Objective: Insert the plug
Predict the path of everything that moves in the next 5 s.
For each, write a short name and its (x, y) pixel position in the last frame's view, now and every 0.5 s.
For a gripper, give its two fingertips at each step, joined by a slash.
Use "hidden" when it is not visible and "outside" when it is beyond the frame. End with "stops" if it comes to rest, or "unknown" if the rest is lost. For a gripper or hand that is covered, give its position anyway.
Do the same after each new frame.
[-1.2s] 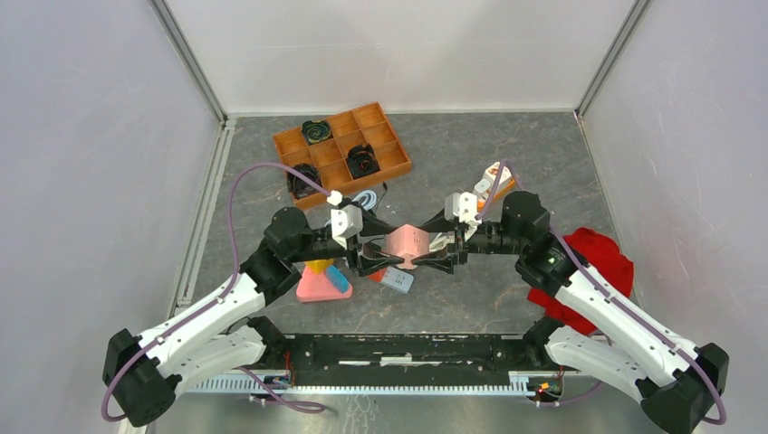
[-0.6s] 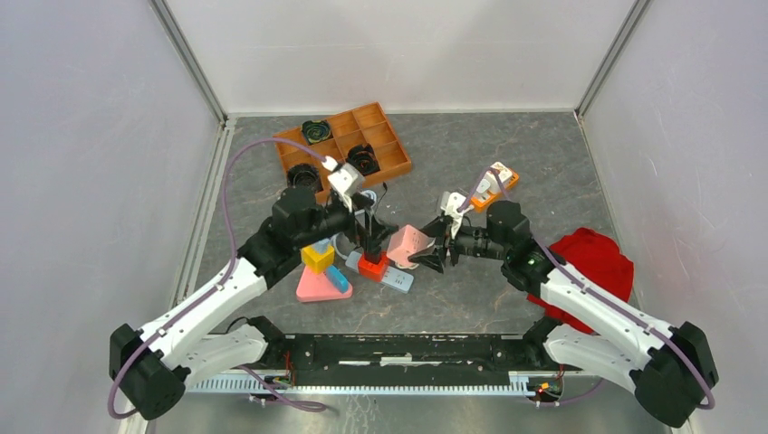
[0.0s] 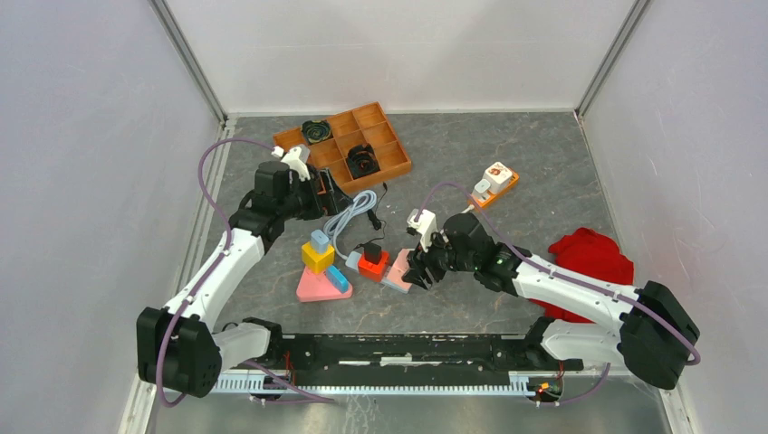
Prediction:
robot's right gripper: (404, 276)/(413, 259) (401, 278)/(411, 261) (400, 277)/(411, 260) (398, 277)/(409, 260) (399, 276)/(411, 259) (400, 277)/(412, 260) (398, 278)/(410, 259) (398, 283)/(408, 263) (398, 285)/(407, 265) (393, 288)/(406, 258) (388, 263)/(409, 233)

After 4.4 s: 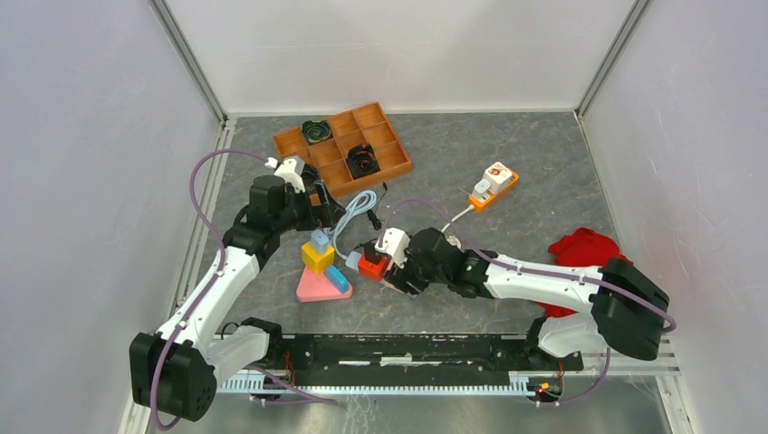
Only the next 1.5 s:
robot's left gripper: (316, 212)/(343, 210) (319, 191)/(346, 190) (329, 171)/(350, 183) (330, 183)/(351, 193)
robot's right gripper: (395, 287)/(406, 262) (385, 266)/(406, 235) (418, 232)/(451, 213) (446, 225)/(481, 213)

